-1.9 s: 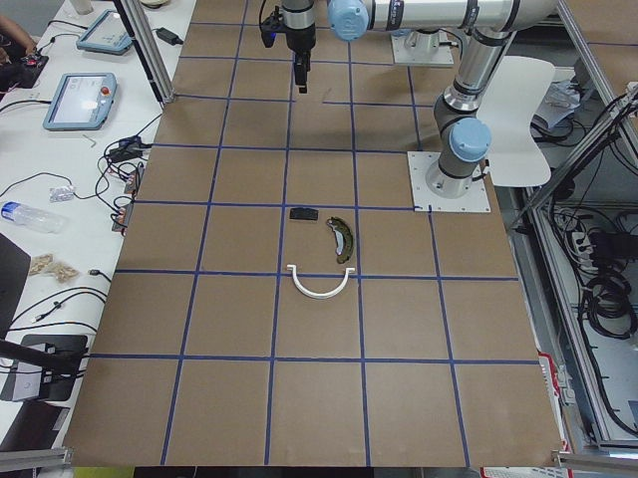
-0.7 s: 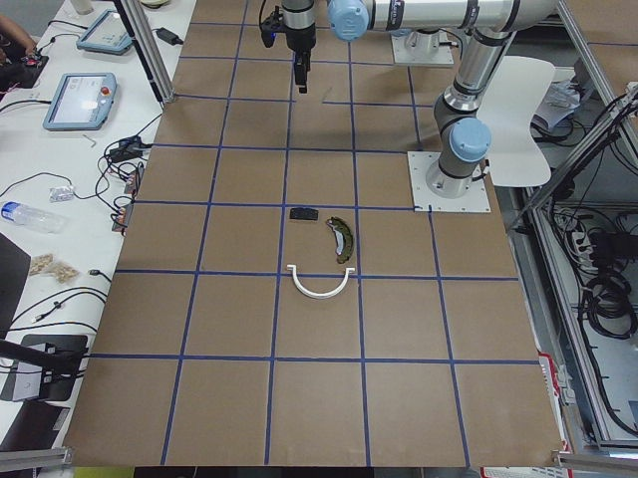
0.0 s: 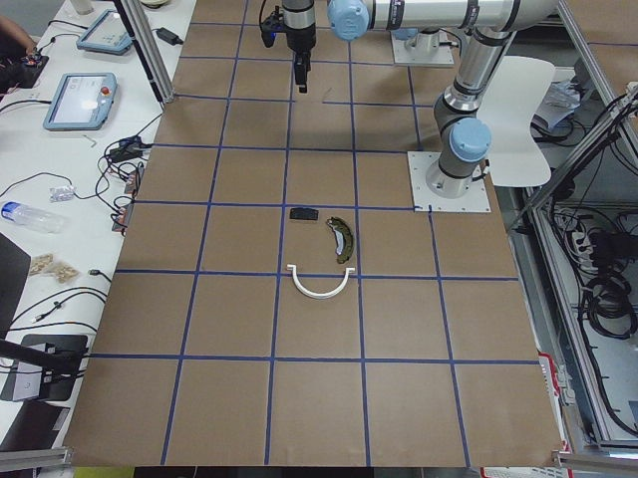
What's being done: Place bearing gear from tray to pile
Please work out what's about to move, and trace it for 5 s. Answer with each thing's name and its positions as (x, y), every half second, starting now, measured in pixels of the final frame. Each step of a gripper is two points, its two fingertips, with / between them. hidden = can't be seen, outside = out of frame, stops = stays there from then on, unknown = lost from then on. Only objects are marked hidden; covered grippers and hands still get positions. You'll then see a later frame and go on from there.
robot's left gripper: (304, 94)/(307, 73) (304, 94)/(307, 73) (304, 94)/(307, 74) (303, 95)/(306, 75) (302, 100)/(305, 79) (303, 108)/(305, 89) (294, 110)/(295, 91) (290, 101)/(291, 84) (294, 108)/(296, 92) (301, 118)/(303, 103) (301, 121)/(302, 110)
robot's right gripper: outside outside (289, 48)/(289, 46) (296, 86)/(296, 84) (298, 105)/(298, 103) (294, 100)/(295, 90) (283, 27)/(286, 14) outside outside outside outside

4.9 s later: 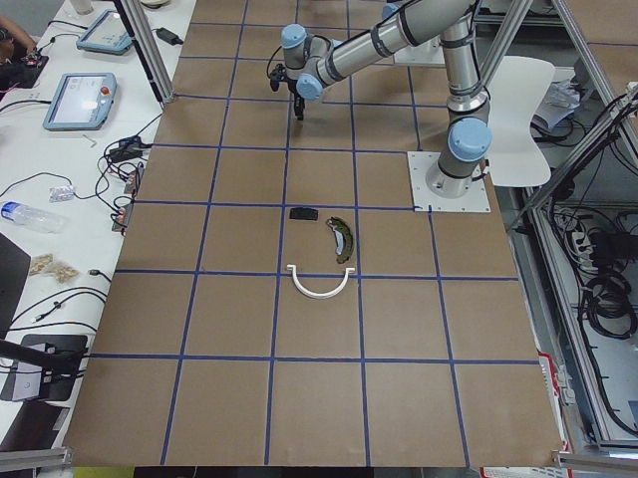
small black bearing gear: (300, 116) (298, 116) (296, 116) (291, 124) (280, 152) (276, 178) (289, 201) (301, 225) (306, 234) stops
small black bearing gear: hidden hidden hidden hidden hidden hidden hidden (293, 57) (300, 75) (311, 103) hidden
robot's left gripper: (302, 120)/(303, 109) (301, 121)/(302, 112) (300, 120)/(301, 116) (291, 117)/(291, 113) (275, 139)/(276, 135) (277, 192)/(278, 186) (291, 231)/(293, 225) (302, 239)/(303, 233) (307, 237)/(309, 231) (303, 241)/(308, 225) (288, 232)/(296, 208)
robot's right gripper: outside outside outside outside outside outside outside (286, 36)/(284, 32) (306, 88)/(305, 84) (314, 109)/(312, 102) (297, 81)/(294, 65)

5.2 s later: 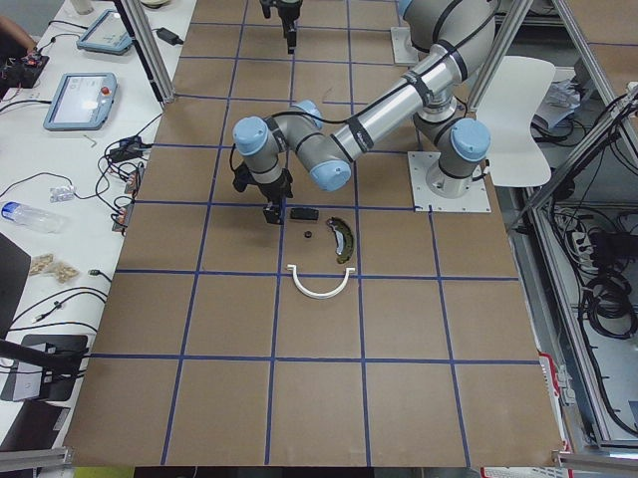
small black bearing gear: hidden hidden hidden (314, 112) (314, 112) (314, 112) (314, 112) (314, 112) (314, 112) (311, 114) (297, 124)
robot's left gripper: (282, 224)/(290, 199) (271, 184)/(279, 162) (276, 143)/(281, 122) (292, 125)/(296, 106) (306, 112)/(308, 95) (311, 114)/(311, 98) (314, 116)/(314, 101) (316, 117)/(315, 105) (316, 117)/(316, 107) (317, 116)/(317, 111) (310, 113)/(309, 109)
robot's right gripper: (292, 56)/(288, 40) (298, 3)/outside outside outside outside stops

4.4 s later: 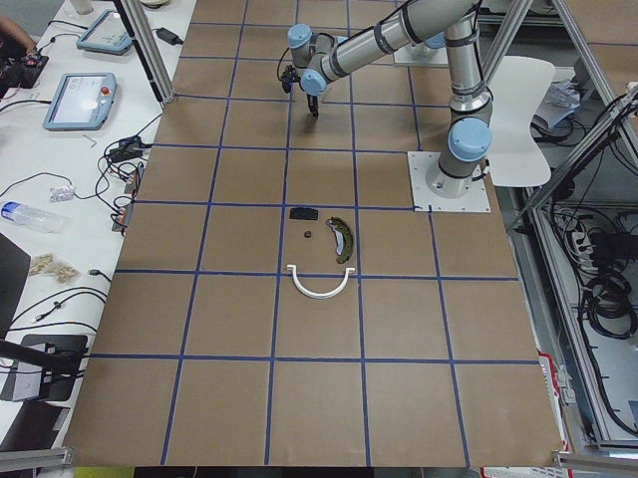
small black bearing gear: (314, 112) (301, 122) (288, 132) (279, 154) (283, 201) (287, 224) (293, 230) (300, 236) (306, 241) stops
robot's left gripper: (317, 117)/(316, 108) (314, 114)/(313, 110) (294, 114)/(294, 109) (278, 159)/(279, 154) (285, 202)/(285, 196) (288, 227)/(289, 221) (299, 238)/(300, 232) (306, 243)/(307, 237) (308, 243)/(309, 237) (306, 247)/(309, 234) (290, 244)/(296, 219)

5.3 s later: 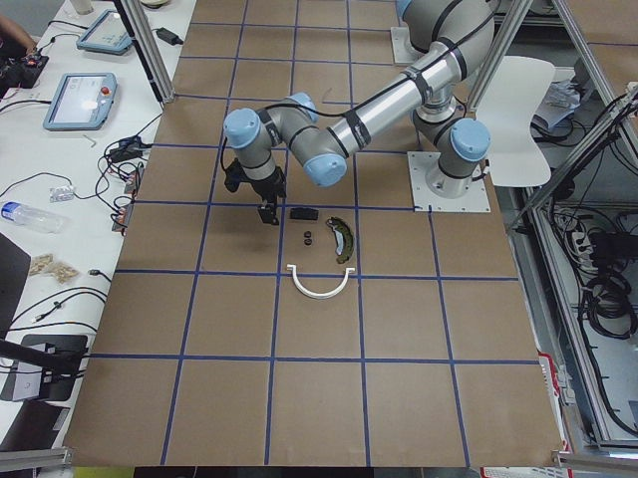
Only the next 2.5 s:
robot's left gripper: (277, 223)/(283, 198) (265, 186)/(272, 163) (267, 138)/(273, 116) (290, 96)/(296, 76) (316, 89)/(321, 69) (324, 90)/(328, 71)

